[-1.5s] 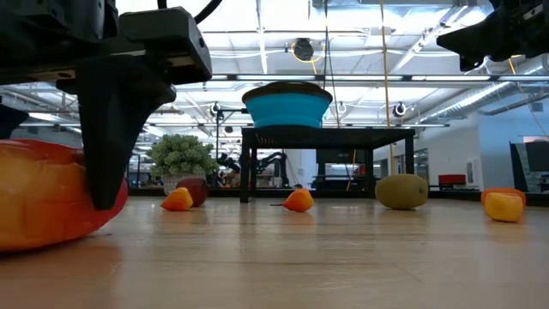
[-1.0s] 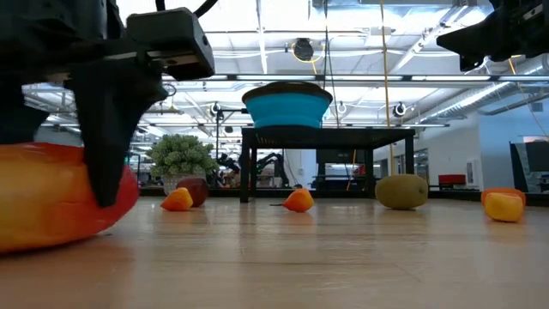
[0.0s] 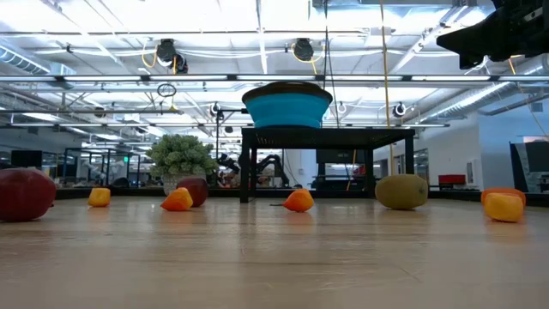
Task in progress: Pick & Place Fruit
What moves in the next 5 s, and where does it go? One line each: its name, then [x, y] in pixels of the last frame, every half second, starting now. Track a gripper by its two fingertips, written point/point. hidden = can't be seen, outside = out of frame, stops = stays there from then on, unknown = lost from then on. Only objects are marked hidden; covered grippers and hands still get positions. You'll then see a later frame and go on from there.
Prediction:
red and yellow mango: hidden hidden hidden hidden hidden [304, 24] [287, 51] [284, 64] [286, 76] [286, 88] hidden
robot's left gripper: outside outside outside outside outside [302, 31]/[315, 15] [282, 56]/[295, 46] [280, 70]/[293, 60] [283, 86]/[295, 78] [276, 98]/[289, 91] [280, 108]/[293, 101]
robot's right gripper: [437, 42]/[437, 42] [437, 41]/[437, 41] [437, 42]/[437, 42] [438, 42]/[438, 42] [437, 42]/[437, 42] [433, 47]/[433, 47] [431, 51]/[431, 51] [419, 63]/[419, 63] [416, 66]/[416, 66] stops

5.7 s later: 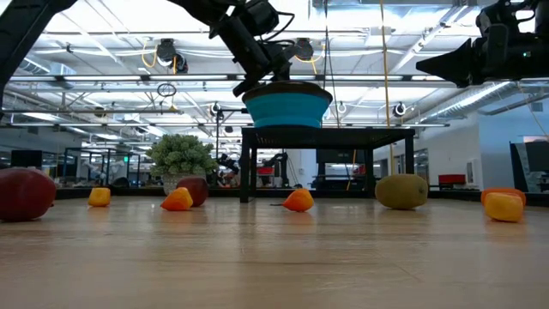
robot's left gripper: [278, 109]/[294, 100] [273, 97]/[290, 89] [258, 48]/[271, 40] [253, 35]/[260, 30] [241, 7]/[241, 6] [157, 16]/[157, 16] [74, 64]/[74, 64] [22, 113]/[23, 113] outside outside outside

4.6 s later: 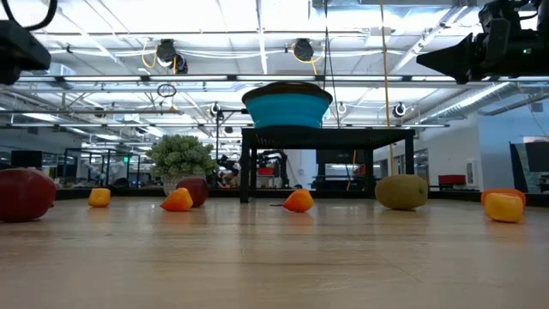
robot's left gripper: outside outside outside outside outside outside/[13, 95] outside outside outside outside outside

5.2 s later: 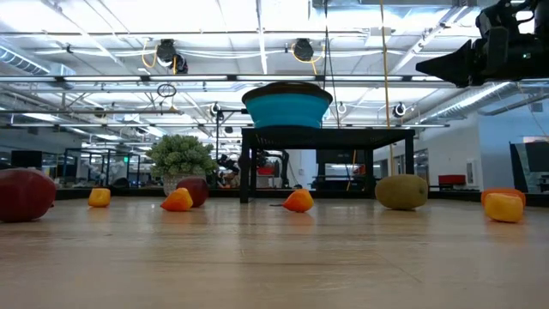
brown kiwi: hidden [222, 0] [255, 19] [272, 52] hidden hidden hidden hidden hidden hidden hidden
robot's left gripper: outside [226, 3]/outside [259, 32]/[272, 12] [277, 52]/[290, 43] [273, 80]/[286, 75] [296, 82]/[309, 75] [299, 90]/[311, 83] [298, 92]/[310, 87] [294, 95]/[308, 91] [283, 64]/[299, 55] [265, 51]/[276, 40]

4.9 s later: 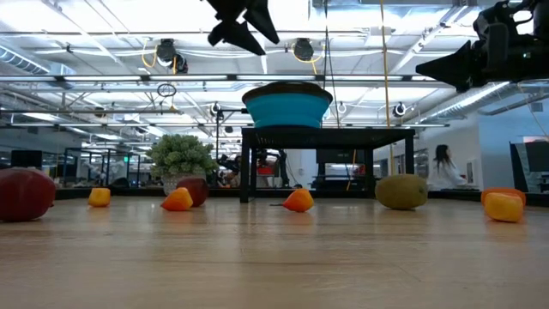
robot's left gripper: [264, 54]/[277, 42] [271, 39]/[274, 36] [264, 42]/[264, 42] [217, 39]/[217, 39] [184, 50]/[184, 50] [164, 56]/[164, 56] [160, 66]/[159, 66] [165, 68]/[164, 67] stops
robot's right gripper: [416, 70]/[416, 70] [419, 63]/[419, 63] [423, 45]/[423, 45] [409, 53]/[409, 53] [382, 49]/[382, 49] [368, 56]/[368, 56] [381, 93]/[381, 93] [392, 112]/[392, 113] [389, 111]/[396, 121] [388, 113]/[400, 125] [378, 107]/[388, 121]

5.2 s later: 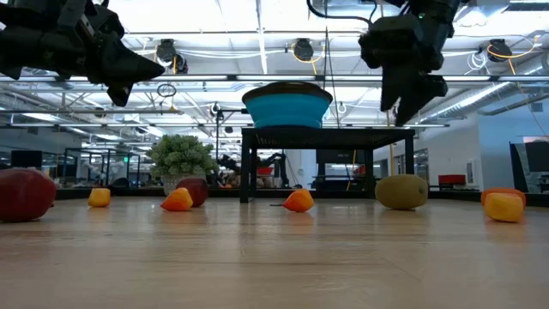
brown kiwi: [401, 191] [401, 191] [401, 191] [401, 191] [398, 192] [396, 192] [396, 192] [393, 192] [355, 132] [323, 9] hidden
robot's right gripper: [386, 112]/[399, 125] [402, 145]/[421, 151] [392, 157]/[412, 165] [389, 169]/[409, 178] [387, 194]/[406, 200] [388, 198]/[407, 203] [388, 198]/[407, 203] [390, 198]/[405, 203] [341, 133]/[349, 152] outside outside

